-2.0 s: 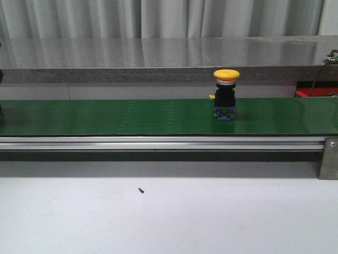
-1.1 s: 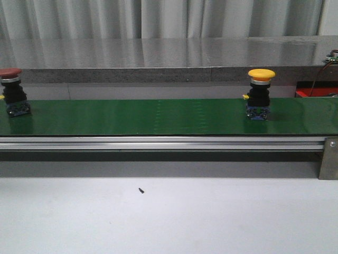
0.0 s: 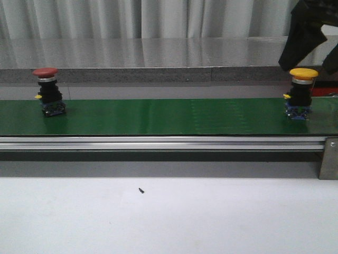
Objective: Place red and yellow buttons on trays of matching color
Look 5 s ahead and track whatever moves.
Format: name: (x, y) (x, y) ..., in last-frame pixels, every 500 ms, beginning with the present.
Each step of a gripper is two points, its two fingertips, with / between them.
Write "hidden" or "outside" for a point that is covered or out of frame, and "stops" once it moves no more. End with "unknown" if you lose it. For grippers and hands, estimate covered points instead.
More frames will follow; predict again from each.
yellow push button: (300, 94) (323, 97) hidden hidden hidden hidden hidden hidden hidden hidden hidden
red push button: (50, 92) (64, 92) (81, 92) (98, 92) (114, 92) (132, 92) (150, 92) (168, 92) (183, 92) (199, 92) (216, 91)
robot's right gripper: (293, 66)/(328, 71) (297, 96)/(315, 97) outside outside outside outside outside outside outside (287, 42)/(313, 45) (239, 82)/(262, 81)

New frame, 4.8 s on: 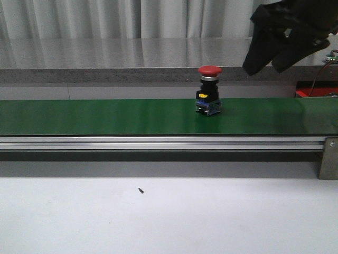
red push button: (209, 92) (226, 91) (246, 91) (252, 90) hidden hidden hidden hidden hidden hidden hidden
robot's right gripper: (253, 71)/(277, 71) (235, 89)/(258, 87) (234, 80)/(256, 76) (241, 78)/(257, 76) (329, 27)/outside outside outside outside outside outside outside

